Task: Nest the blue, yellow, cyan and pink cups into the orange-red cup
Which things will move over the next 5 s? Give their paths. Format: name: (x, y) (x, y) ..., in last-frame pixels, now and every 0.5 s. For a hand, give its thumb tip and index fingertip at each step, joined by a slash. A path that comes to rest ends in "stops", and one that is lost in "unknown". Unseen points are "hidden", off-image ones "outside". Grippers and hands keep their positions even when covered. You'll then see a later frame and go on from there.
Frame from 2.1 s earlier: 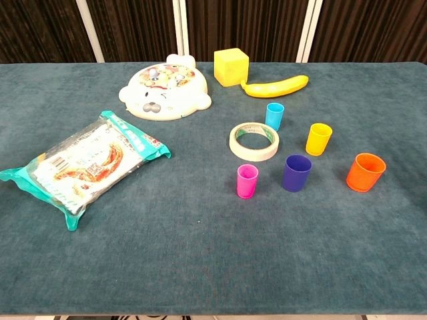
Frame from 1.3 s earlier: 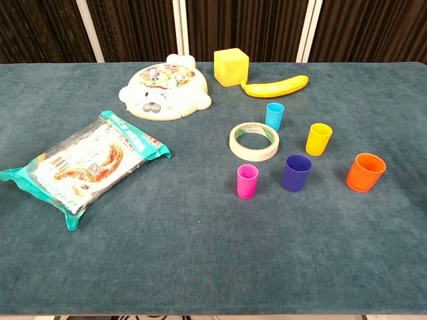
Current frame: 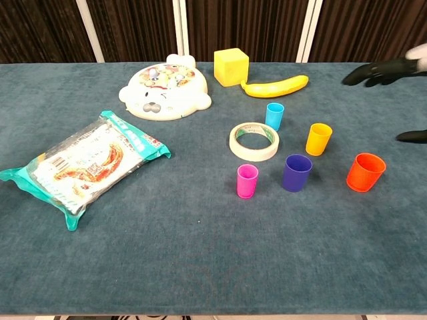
dark blue cup: (297, 173) (297, 173) (297, 173) (297, 173) (297, 173) (297, 173) (297, 172) (304, 154) (333, 123) (361, 125) (378, 137)
five-fingered robot hand: (397, 138)/(343, 83) (324, 158)/(277, 107) (310, 169)/(272, 134) (308, 175)/(275, 147) (307, 179)/(278, 157) (306, 179)/(283, 162) (304, 175)/(285, 161) (311, 156)/(293, 142) (342, 125)/(322, 110) (370, 126)/(350, 112) (388, 139)/(366, 125)

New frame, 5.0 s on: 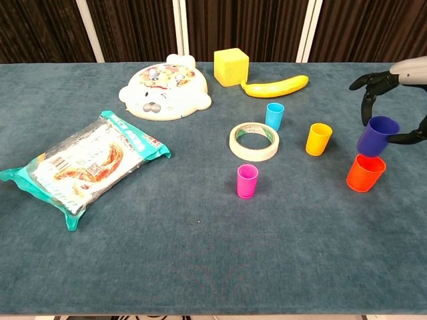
dark blue cup: (378, 137) (381, 146) (384, 153) (366, 171) stops
yellow cup: (319, 139) (319, 139) (319, 139) (319, 139) (319, 139) (319, 139) (319, 139) (319, 139) (318, 139) (319, 134) (342, 116)
five-fingered robot hand: (388, 139)/(366, 125) (391, 149)/(369, 135) (394, 156)/(372, 142) (396, 163)/(352, 119) (383, 139)/(340, 85) (342, 140)/(308, 99) (329, 140)/(309, 116) (329, 142)/(314, 123) (324, 142)/(314, 124) (322, 136)/(315, 119) (347, 118)/(338, 101)

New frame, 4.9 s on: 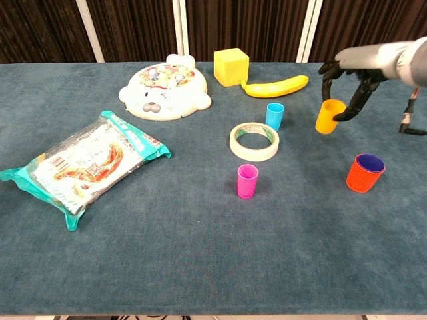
yellow cup: (330, 116) (391, 117) (396, 132) (392, 141) (384, 147) (382, 152) (368, 169) stops
five-fingered robot hand: (334, 118)/(326, 101) (399, 120)/(384, 103) (405, 135)/(389, 118) (401, 145)/(385, 127) (393, 150)/(377, 133) (390, 157)/(374, 139) (387, 155)/(347, 104) (347, 111)/(316, 61) (299, 112)/(279, 76) (277, 114)/(267, 96) (274, 116)/(268, 104)

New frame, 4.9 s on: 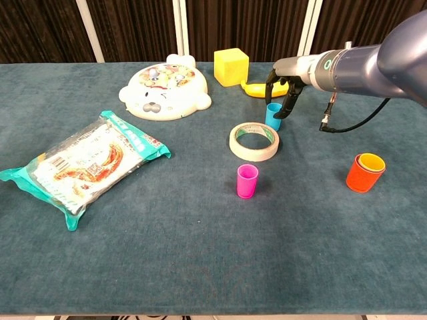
cyan cup: (274, 117) (274, 117) (276, 117) (284, 102) (361, 95) (387, 121) (392, 139) (382, 141) (387, 150) (385, 154) (378, 161)
five-fingered robot hand: (274, 116)/(268, 103) (272, 117)/(268, 105) (274, 119)/(270, 106) (284, 102)/(280, 89) (364, 98)/(352, 83) (392, 125)/(378, 109) (398, 143)/(382, 127) (386, 146)/(373, 131) (392, 154)/(378, 139) (389, 159)/(375, 144) (391, 164)/(363, 131)

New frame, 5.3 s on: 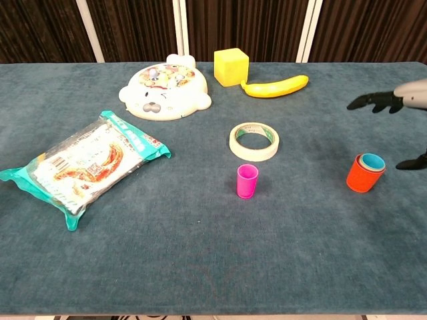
pink cup: (247, 181) (247, 181) (247, 181) (247, 181) (247, 181) (247, 181) (247, 181) (248, 179) (272, 150) (343, 106) (385, 121)
five-fingered robot hand: (397, 167)/(348, 108) (355, 170)/(306, 115) (294, 180)/(257, 139) (274, 181)/(250, 154) (263, 180)/(246, 160) (258, 182)/(243, 165) (254, 182)/(241, 167) (252, 179)/(240, 164) (278, 149)/(266, 134) (351, 104)/(339, 89) (395, 119)/(381, 105)

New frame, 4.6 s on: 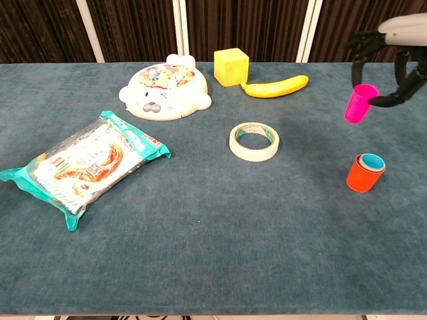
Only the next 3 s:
pink cup: (361, 103) (391, 126) (381, 133) (380, 141) (381, 148) (375, 158) (369, 167)
five-fingered robot hand: (370, 101)/(357, 86) (401, 124)/(387, 110) (390, 132)/(376, 118) (390, 140)/(375, 127) (390, 147)/(376, 134) (391, 152)/(364, 124) (392, 155)/(353, 113)

